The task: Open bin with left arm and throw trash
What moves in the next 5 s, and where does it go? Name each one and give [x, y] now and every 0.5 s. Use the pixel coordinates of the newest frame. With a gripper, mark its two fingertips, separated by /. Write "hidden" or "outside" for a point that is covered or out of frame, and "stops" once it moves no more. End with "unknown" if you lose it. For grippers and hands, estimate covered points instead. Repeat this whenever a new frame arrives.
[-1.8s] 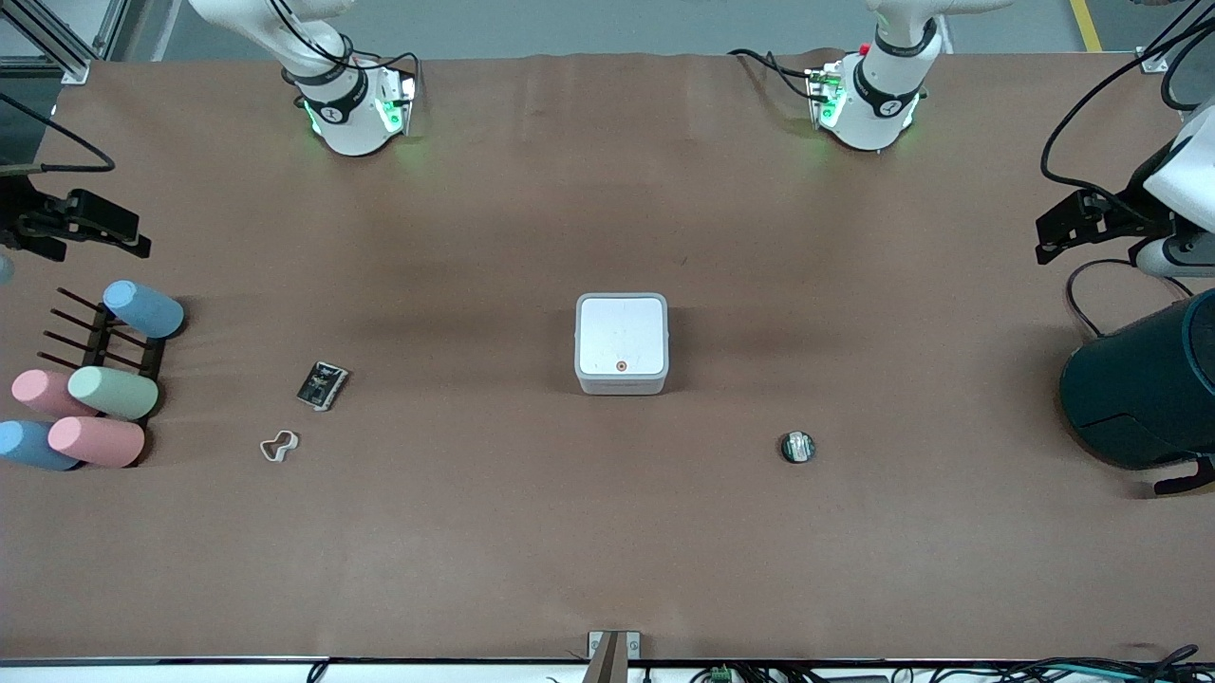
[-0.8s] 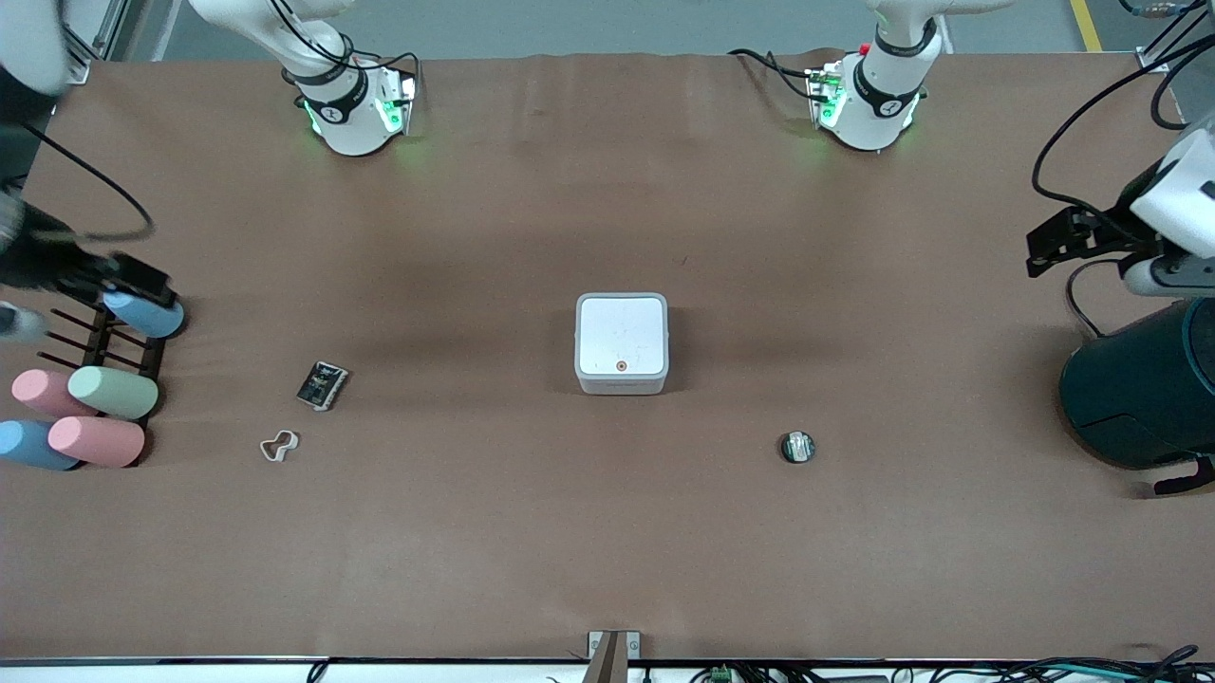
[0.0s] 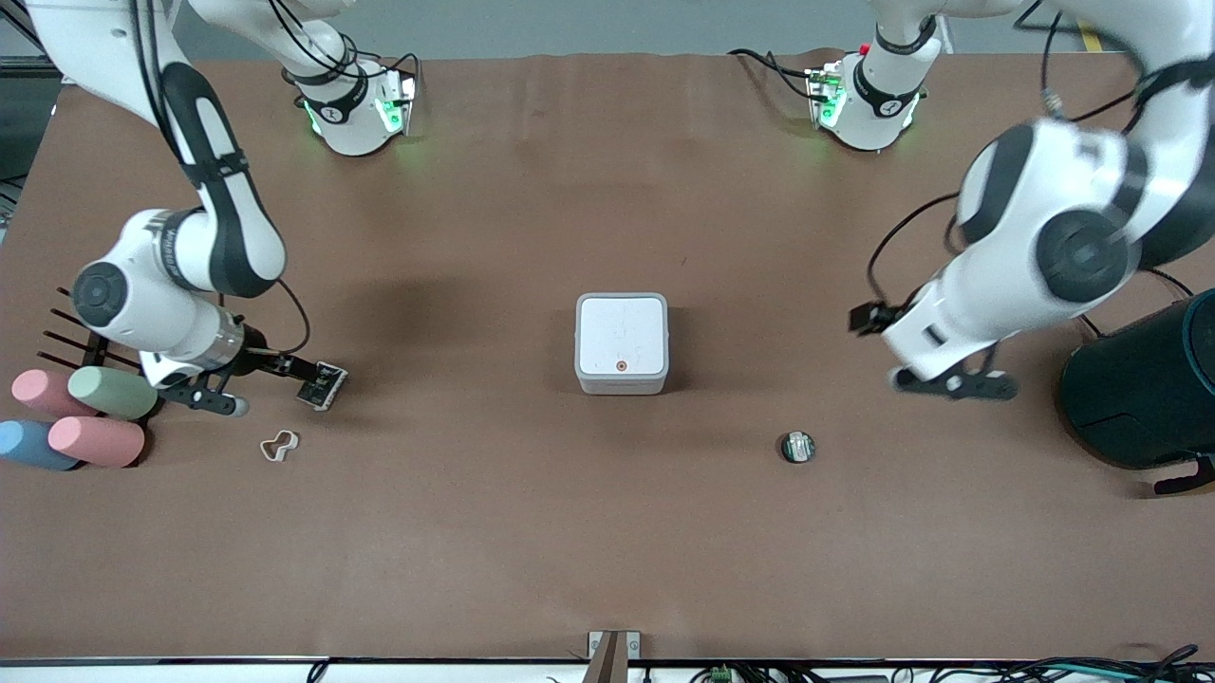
small black and white packet: [323, 385] [323, 385] [323, 385] [327, 387] [339, 394] [351, 400] [388, 395] [508, 358] [595, 342] [624, 340] [634, 337]
robot's left gripper: [862, 333]/[929, 338] [810, 418]/[867, 425] [762, 424]/[813, 433] [668, 370]/[682, 371] [638, 343]/[639, 343] [632, 345]/[633, 345] [676, 342]/[676, 342] [768, 397]/[770, 397] [764, 432]/[797, 438] [765, 438]/[815, 450] [777, 445]/[824, 456]
robot's right gripper: [266, 366]/[312, 378] [295, 377]/[336, 391] [308, 383]/[341, 394] [318, 386]/[334, 392] [331, 396]/[345, 405] [347, 402]/[361, 412] [369, 395]/[382, 406] [494, 360]/[509, 371] [600, 341]/[615, 351] [616, 340]/[634, 351] [594, 338]/[635, 364]

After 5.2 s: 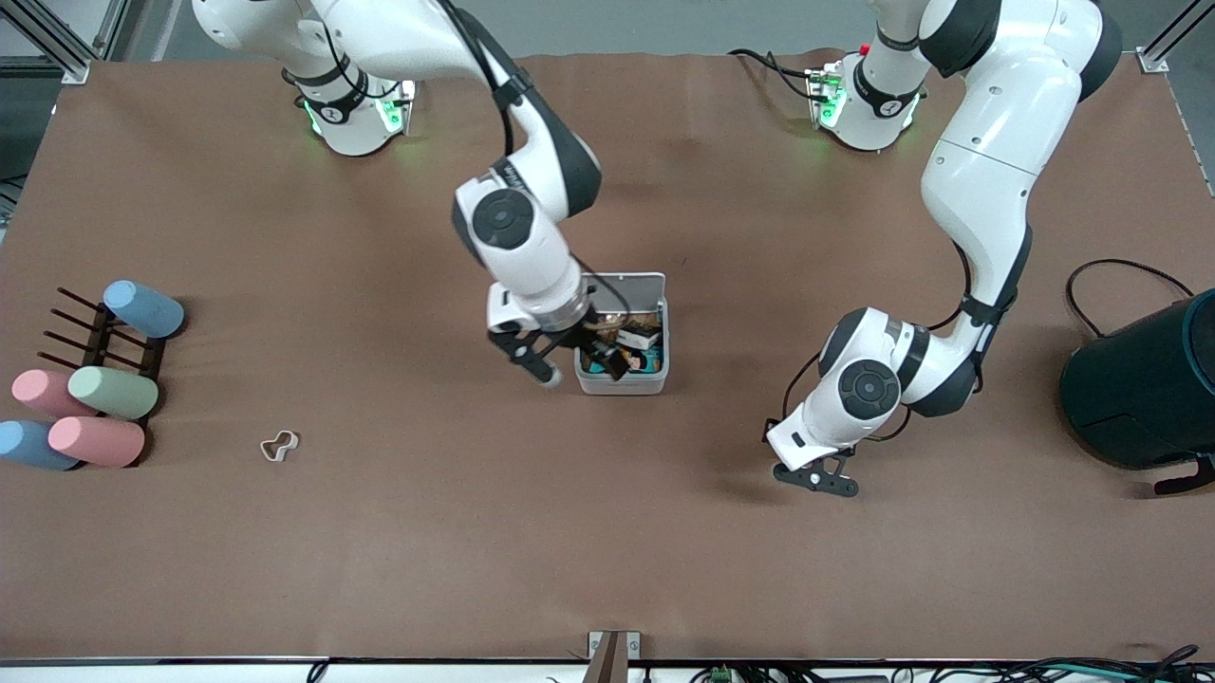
looped white strip: [279, 446] [279, 446] [279, 446] [279, 446] [279, 446] [282, 447] [337, 460] [525, 408] [559, 391] [592, 375] [625, 358]
robot's left gripper: [778, 446]/[815, 455] [754, 443]/[784, 449] [660, 384]/[691, 387] [628, 361]/[659, 360] [618, 359]/[671, 356] [657, 382]/[712, 374] [810, 389]/[873, 373] [924, 305]/[1002, 298] [1032, 262]/[1111, 255] stops
robot's right gripper: [576, 345]/[616, 375] [371, 383]/[412, 420] [268, 401]/[312, 428] [248, 420]/[282, 448] [265, 431]/[293, 460] [275, 440]/[283, 447] [336, 457]/[339, 459] [528, 406]/[530, 408] [620, 341]/[622, 343] [611, 335]/[628, 350] [589, 332]/[621, 363]

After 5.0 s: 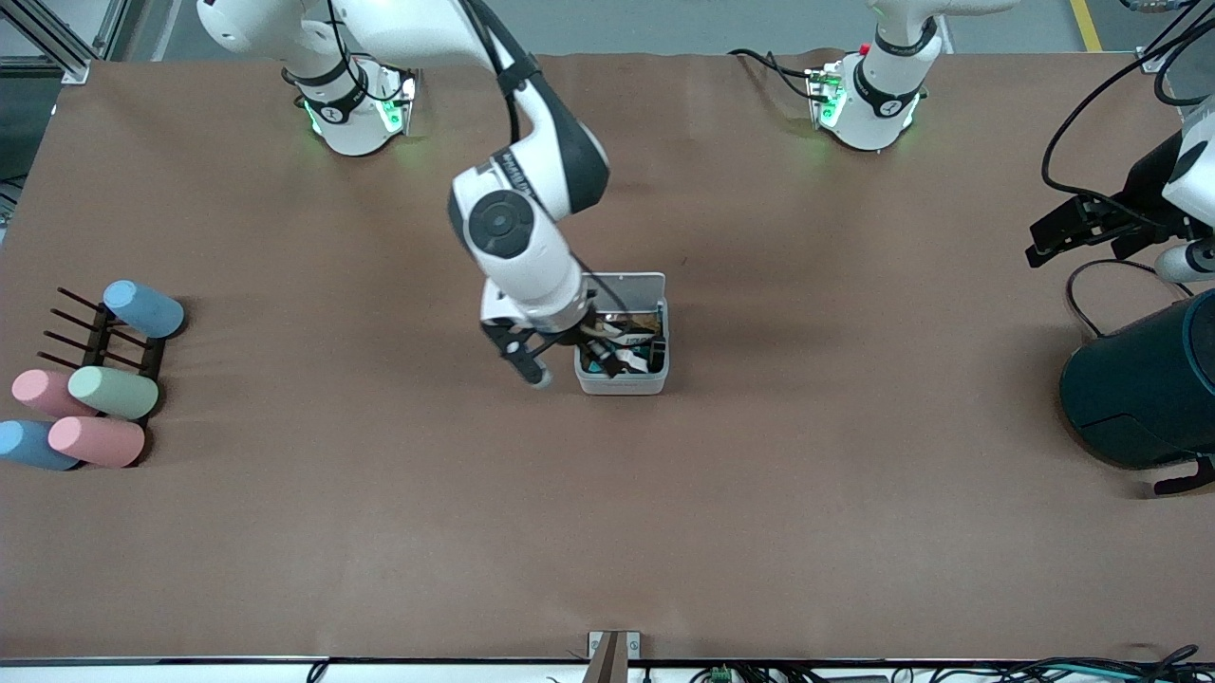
robot's right gripper: [580, 335]/[613, 367] [358, 336]/[406, 374] [106, 292]/[170, 307] outside/[84, 218] outside/[81, 227] [27, 263]/[106, 256] [28, 268]/[107, 260] [24, 260]/[107, 252] [4, 241]/[90, 232] outside/[85, 220] outside/[86, 173]

